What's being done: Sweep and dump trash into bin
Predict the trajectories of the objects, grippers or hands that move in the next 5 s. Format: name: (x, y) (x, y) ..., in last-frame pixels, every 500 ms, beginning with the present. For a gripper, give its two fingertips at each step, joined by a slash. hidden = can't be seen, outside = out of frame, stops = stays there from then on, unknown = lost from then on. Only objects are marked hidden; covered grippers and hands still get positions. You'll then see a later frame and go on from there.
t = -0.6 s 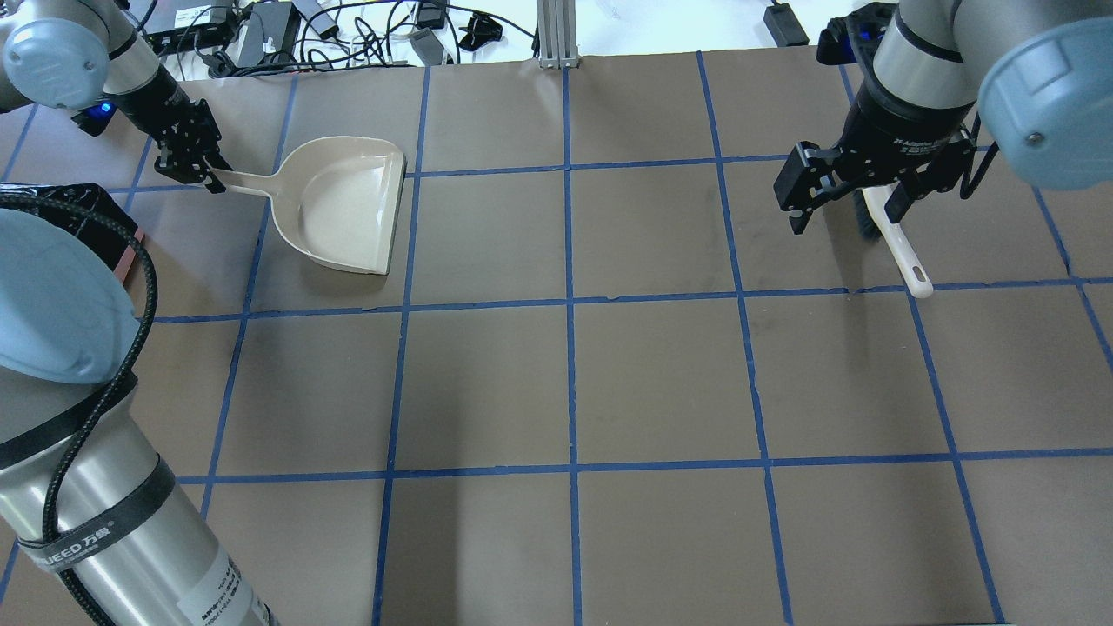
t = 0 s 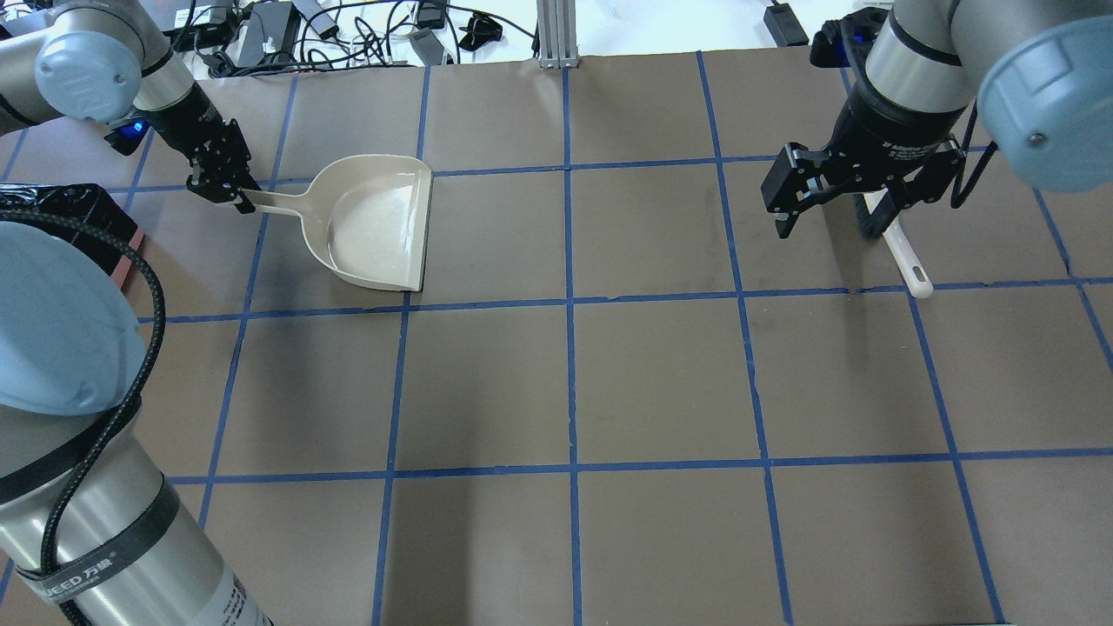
robot's left gripper: (250, 213)/(255, 198) (248, 228)/(254, 212) (246, 235)/(250, 219) (244, 232)/(249, 215) (246, 233)/(251, 217) (242, 229)/(248, 212) (243, 235)/(253, 205) (221, 200)/(232, 160) (166, 172)/(191, 120) (156, 133)/(214, 95) (189, 103)/(259, 77)
robot's right gripper: (782, 232)/(870, 227) (771, 233)/(861, 232) (769, 227)/(860, 232) (757, 225)/(849, 231) stops

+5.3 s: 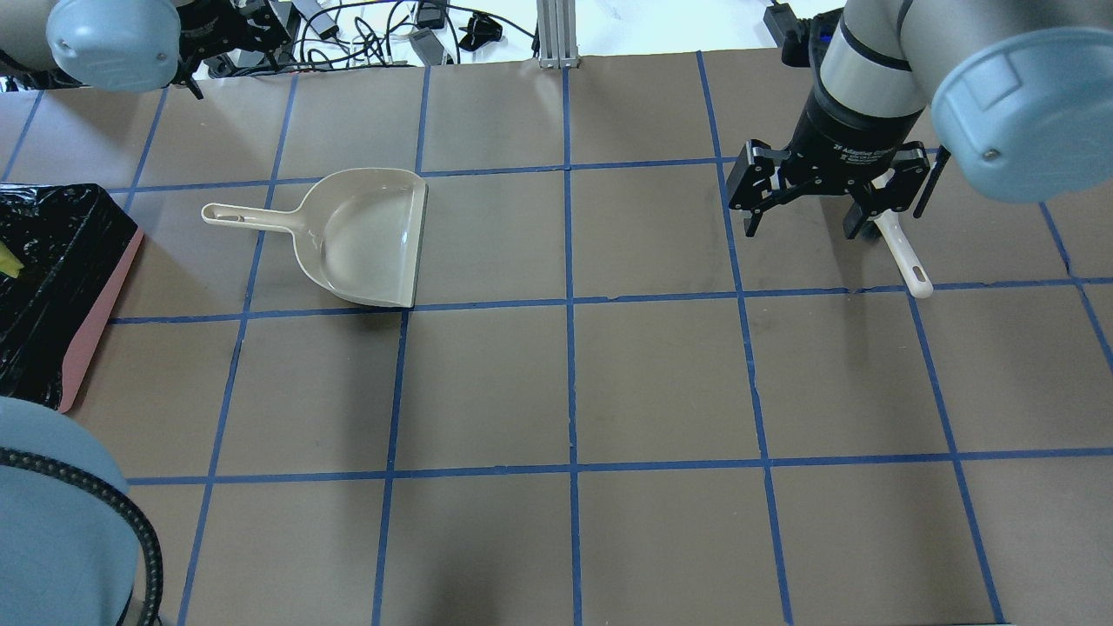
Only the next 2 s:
robot's left gripper: (204, 94)/(274, 69) (253, 107)/(329, 99) (279, 154)/(358, 147) (266, 181)/(348, 178) (251, 207)/(334, 205)

